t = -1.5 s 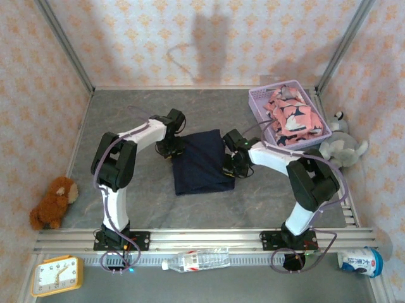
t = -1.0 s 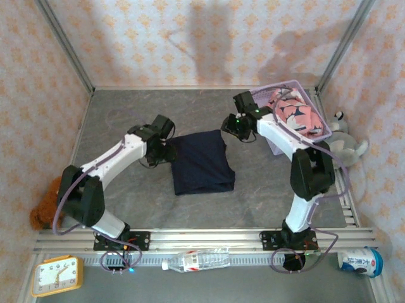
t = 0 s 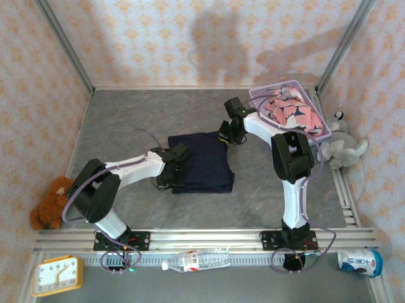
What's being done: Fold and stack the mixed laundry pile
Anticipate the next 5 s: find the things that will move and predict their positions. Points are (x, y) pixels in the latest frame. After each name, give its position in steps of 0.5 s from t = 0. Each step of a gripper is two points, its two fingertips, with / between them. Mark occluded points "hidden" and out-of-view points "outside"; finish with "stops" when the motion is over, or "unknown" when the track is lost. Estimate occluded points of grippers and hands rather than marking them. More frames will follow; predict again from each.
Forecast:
navy folded garment: (200, 163) (202, 166) (205, 168) (206, 170) (206, 170) (175, 150) (124, 140) (118, 140) (112, 141) (108, 141) (108, 141)
pink shark-print shorts: (292, 116) (292, 116) (292, 116) (292, 116) (292, 116) (292, 116) (291, 117) (283, 102) (275, 88) (260, 96) (235, 139)
robot's left gripper: (173, 186)/(173, 186) (170, 187)/(170, 187) (170, 183)/(172, 183) (174, 157)/(188, 156) (195, 166)/(210, 168) (165, 148)/(179, 149) (113, 138)/(128, 139) (90, 139)/(111, 140) (102, 109)/(125, 101) (114, 133)/(136, 121) (123, 160)/(142, 145)
robot's right gripper: (224, 139)/(224, 139) (234, 145)/(234, 145) (239, 155)/(244, 158) (242, 142)/(258, 149) (250, 134)/(271, 144) (281, 115)/(299, 130) (285, 103)/(300, 118) (281, 119)/(286, 125) (291, 79)/(291, 79) (242, 75)/(242, 75) (200, 140)/(214, 147)

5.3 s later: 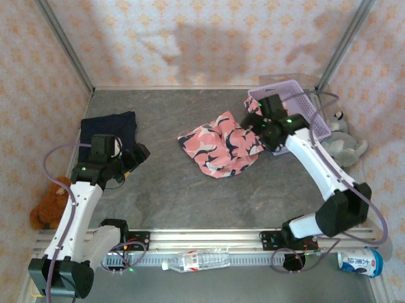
pink shark-print shorts: (235, 139) (234, 138) (243, 140) (231, 152) (221, 160) (220, 160) (221, 154) (207, 105) (205, 114) (206, 136) (206, 136)
robot's left gripper: (130, 169)/(147, 153) (145, 177)/(162, 163) (146, 169)/(164, 157) (143, 165)/(162, 153) (153, 173)/(171, 162) (172, 169)/(185, 163) (184, 153)/(184, 153) (152, 72)/(152, 72) (150, 162)/(162, 154) (155, 177)/(167, 168) (164, 158)/(169, 155)
robot's right gripper: (245, 127)/(264, 141) (251, 148)/(256, 153) (255, 104)/(255, 104) (213, 116)/(221, 121) (218, 132)/(232, 140) (220, 171)/(236, 178) (231, 161)/(231, 161) (251, 81)/(251, 81) (250, 143)/(265, 152) (237, 166)/(249, 172) (227, 168)/(232, 170)

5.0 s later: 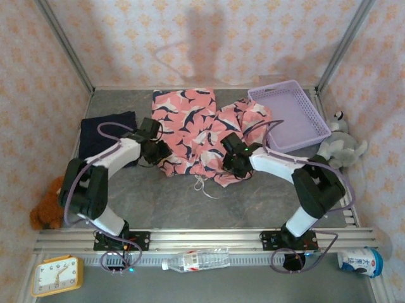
pink shark-print shorts: (206, 136) (211, 141) (209, 142) (212, 143) (208, 142) (198, 141) stops
robot's left gripper: (164, 158)/(169, 155) (165, 149)/(170, 147) (160, 123)/(172, 119) (174, 161)/(184, 155) (157, 150)/(164, 147) (152, 141)/(164, 137) (157, 175)/(165, 171) (159, 173)/(165, 170) (161, 173)/(167, 170) (160, 174)/(166, 171) (161, 174)/(169, 170)
robot's right gripper: (227, 168)/(232, 170) (212, 188)/(219, 190) (208, 149)/(218, 153) (237, 156)/(246, 160) (212, 181)/(224, 185) (228, 146)/(239, 153) (233, 164)/(241, 168) (267, 155)/(268, 156) (235, 167)/(251, 173) (246, 166)/(246, 166) (256, 176)/(261, 178)

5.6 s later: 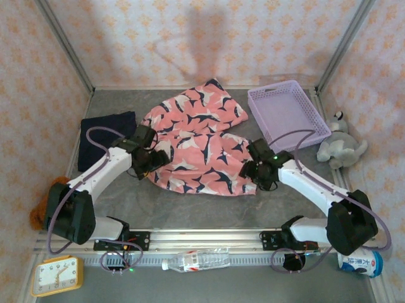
pink shark-print shorts: (198, 141) (198, 141) (198, 141) (197, 139) (197, 137) (198, 128) (196, 128) (200, 140) (205, 154) (206, 160) (205, 161)
robot's left gripper: (149, 173)/(165, 164) (143, 185)/(156, 176) (151, 182)/(151, 182) (155, 195)/(155, 195) (153, 160)/(153, 160) (142, 140)/(142, 140) (138, 137)/(151, 125) (154, 150)/(167, 141) (154, 169)/(169, 162) (150, 170)/(166, 163) (136, 182)/(151, 172)
robot's right gripper: (245, 175)/(260, 183) (247, 184)/(251, 186) (250, 183)/(250, 183) (256, 190)/(256, 190) (257, 141)/(257, 141) (227, 80)/(228, 81) (210, 90)/(222, 100) (217, 115)/(229, 122) (239, 154)/(248, 159) (243, 154)/(252, 159) (201, 157)/(208, 159)

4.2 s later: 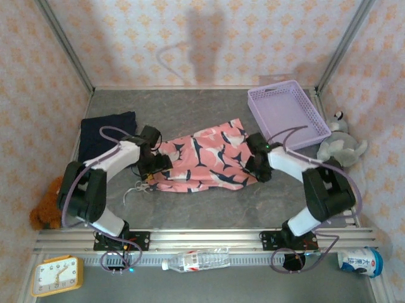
pink shark-print shorts: (207, 160) (206, 160) (205, 161) (204, 161) (205, 161) (201, 159) (190, 162) (186, 162) (187, 163) (193, 164) (197, 164)
robot's left gripper: (152, 176)/(168, 169) (146, 175)/(163, 167) (139, 180)/(152, 171) (144, 179)/(154, 172) (152, 172)/(152, 172) (147, 148)/(147, 148) (142, 147)/(142, 147) (142, 139)/(142, 139) (143, 137)/(143, 137) (165, 139)/(166, 139) (204, 148)/(205, 148)
robot's right gripper: (249, 172)/(258, 177) (223, 144)/(231, 147) (203, 162)/(208, 163) (205, 162)/(205, 162) (205, 162)/(205, 162) (203, 160)/(203, 160) (187, 163)/(188, 163) (170, 166)/(180, 168) (213, 162)/(224, 165) (228, 176)/(231, 177) (228, 177)/(231, 178)

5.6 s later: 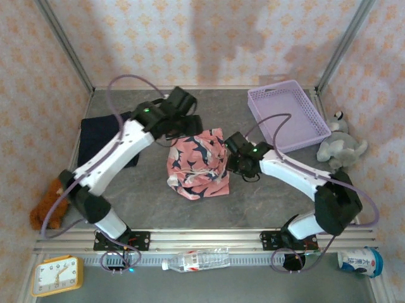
pink shark-print shorts: (199, 163) (199, 163) (201, 163) (199, 162) (197, 162) (195, 162) (193, 162) (192, 160) (185, 149) (179, 139) (150, 134)
robot's left gripper: (180, 132)/(197, 128) (178, 160)/(178, 160) (181, 180)/(181, 180) (198, 157)/(198, 157) (178, 155)/(178, 155) (167, 169)/(167, 169) (152, 150)/(174, 145) (154, 161)/(175, 160) (172, 161)/(172, 161) (157, 129)/(158, 129) (133, 121)/(133, 121)
robot's right gripper: (232, 167)/(243, 170) (209, 161)/(215, 162) (211, 161)/(216, 163) (203, 135)/(208, 136) (194, 165)/(198, 166) (205, 172)/(208, 174) (203, 147)/(223, 156) (230, 152)/(250, 163) (238, 154)/(257, 166) (239, 153)/(259, 165) (233, 147)/(253, 158)

